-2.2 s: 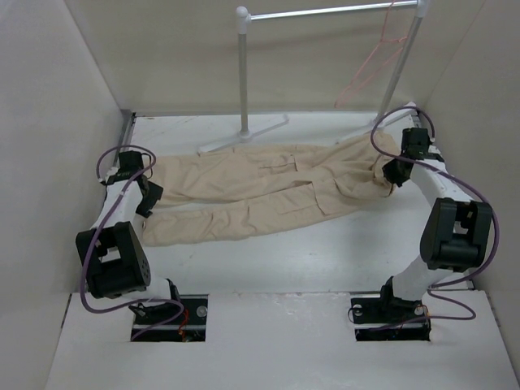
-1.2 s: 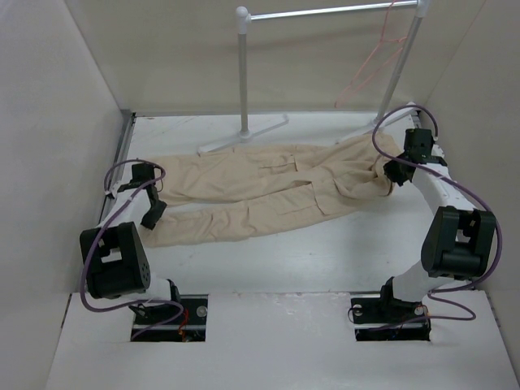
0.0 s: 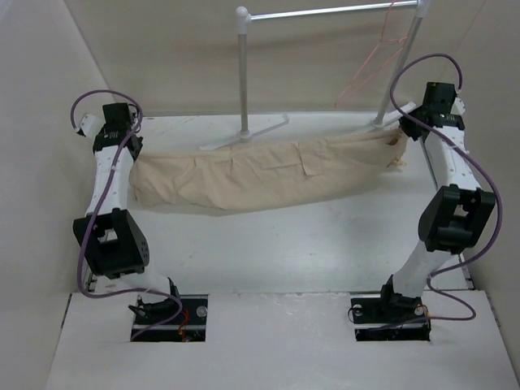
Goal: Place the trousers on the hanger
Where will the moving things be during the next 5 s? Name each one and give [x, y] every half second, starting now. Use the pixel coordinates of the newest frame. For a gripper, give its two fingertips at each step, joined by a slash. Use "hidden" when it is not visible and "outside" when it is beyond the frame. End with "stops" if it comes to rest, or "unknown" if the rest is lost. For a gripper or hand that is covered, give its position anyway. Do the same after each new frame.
beige cargo trousers: [266, 171] [272, 168] [272, 168] [272, 168] [270, 174] [268, 187] [268, 208] stops
robot's left gripper: [132, 153]/[133, 152] [142, 149]/[146, 143] [145, 194]/[153, 178] [155, 205]/[161, 191] [144, 194]/[144, 193] [125, 192]/[126, 190] [121, 220]/[126, 204] [165, 202]/[173, 189] [145, 233]/[149, 218] [184, 194]/[190, 186] [228, 211]/[236, 205]
robot's right gripper: [403, 126]/[403, 126] [393, 113]/[396, 119] [389, 137]/[390, 138] [395, 161]/[401, 174] [395, 169]/[395, 169] [414, 207]/[414, 207] [426, 196]/[430, 216] [354, 188]/[355, 188] [378, 211]/[379, 212] [395, 189]/[402, 208] [402, 210]/[408, 233]

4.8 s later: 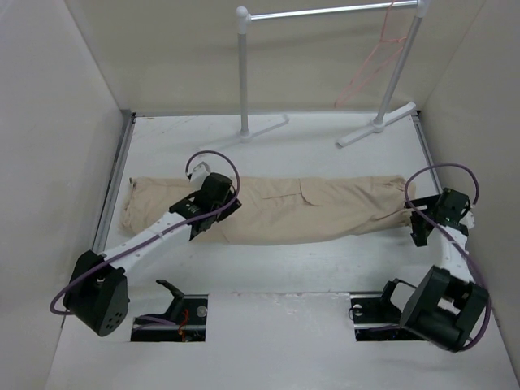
beige cargo trousers: [266, 209] [269, 209] [304, 209] [303, 204] [260, 205] [235, 212] stops
robot's left gripper: [229, 207]/[237, 201] [221, 212]/[229, 206] [235, 207]/[244, 202] [236, 187]/[246, 180] [156, 201]/[162, 189] [125, 186]/[132, 170] [192, 205]/[202, 194] [182, 225]/[192, 214] [179, 225]/[189, 214] [177, 225]/[185, 216] [196, 206]/[202, 201]
robot's right gripper: [406, 207]/[412, 232] [402, 212]/[403, 214] [437, 172]/[437, 173] [402, 139]/[403, 139] [252, 128]/[252, 129] [171, 204]/[186, 205] [282, 194]/[283, 195] [290, 222]/[301, 223] [296, 217]/[296, 217] [286, 216]/[289, 216] [270, 233]/[271, 233]

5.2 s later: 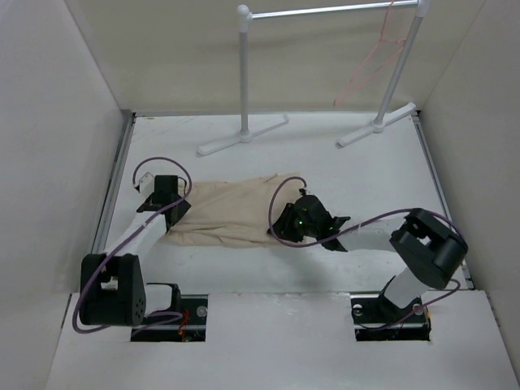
pink wire hanger: [375, 62] [375, 62] [375, 62] [375, 62] [375, 62] [375, 62] [375, 62] [374, 62] [372, 61] [367, 67] [358, 90]
robot's left gripper: [178, 214]/[184, 207] [217, 206]/[225, 201] [207, 223]/[215, 217] [225, 200]/[233, 194] [201, 202]/[209, 195] [230, 190]/[232, 189] [240, 200]/[245, 198] [237, 200]/[243, 198] [237, 196]/[243, 193] [236, 190]/[247, 185] [249, 150]/[261, 144]
robot's right gripper: [269, 230]/[274, 233] [289, 176]/[290, 176] [294, 182]/[297, 185] [290, 226]/[292, 227] [293, 224]/[304, 231] [355, 100]/[355, 100] [361, 66]/[368, 74] [354, 66]/[357, 69] [350, 67]/[352, 70] [352, 67]/[352, 67] [340, 104]/[340, 104]

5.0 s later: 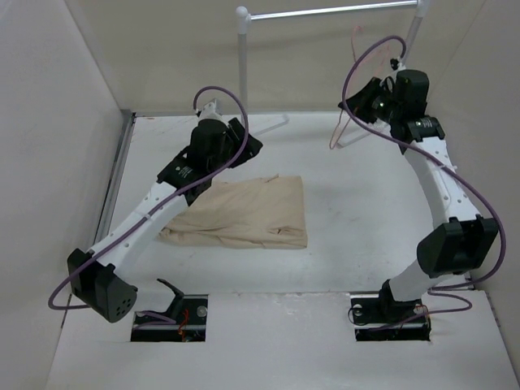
beige cargo trousers: [235, 214] [235, 214] [235, 214] [235, 214] [235, 214] [235, 214] [235, 214] [235, 214] [239, 212] [246, 209] [249, 207]
pink wire hanger: [358, 89] [339, 154] [334, 176] [330, 185] [308, 194] [304, 206] [303, 209] [299, 210] [277, 212] [246, 213] [253, 207]
robot's left gripper: [249, 150]/[261, 144] [307, 143]/[323, 142] [321, 160]/[333, 160] [330, 162]/[333, 162] [301, 173]/[303, 172] [292, 187]/[294, 186] [289, 195]/[291, 194] [287, 196]/[289, 195] [261, 198]/[262, 197] [231, 201]/[233, 200] [249, 186]/[251, 185]
robot's right gripper: [340, 104]/[340, 104] [325, 167]/[325, 167] [321, 187]/[321, 187] [321, 193]/[326, 196] [333, 216]/[335, 218] [311, 215]/[315, 217] [298, 206]/[305, 209] [299, 211]/[301, 212] [307, 200]/[307, 200] [313, 201]/[313, 201] [313, 198]/[319, 204]

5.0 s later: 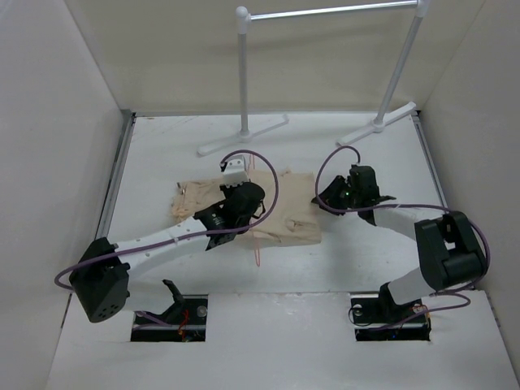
beige cargo trousers: [249, 208] [255, 202] [260, 201] [261, 201] [260, 186] [291, 142] [331, 103] [339, 100] stops
pink wire hanger: [253, 208] [261, 199] [266, 194] [266, 194] [266, 174] [294, 118] [333, 69] [346, 66] stops
robot's left gripper: [246, 188]/[248, 188] [254, 177]/[256, 177] [258, 172]/[260, 171] [258, 172]/[262, 172] [241, 155]/[274, 148] [185, 147]/[215, 130] [207, 211]/[235, 199] [210, 214]/[237, 200] [204, 215]/[230, 200] [197, 205]/[223, 189] [209, 211]/[237, 199]
robot's right gripper: [313, 200]/[317, 204] [284, 209]/[286, 209] [256, 217]/[263, 214] [255, 214]/[255, 214] [258, 190]/[258, 190] [276, 130]/[276, 130] [321, 61]/[321, 61] [329, 69]/[329, 69] [328, 68]/[336, 82] [349, 89]/[362, 105] [341, 182]/[359, 196]

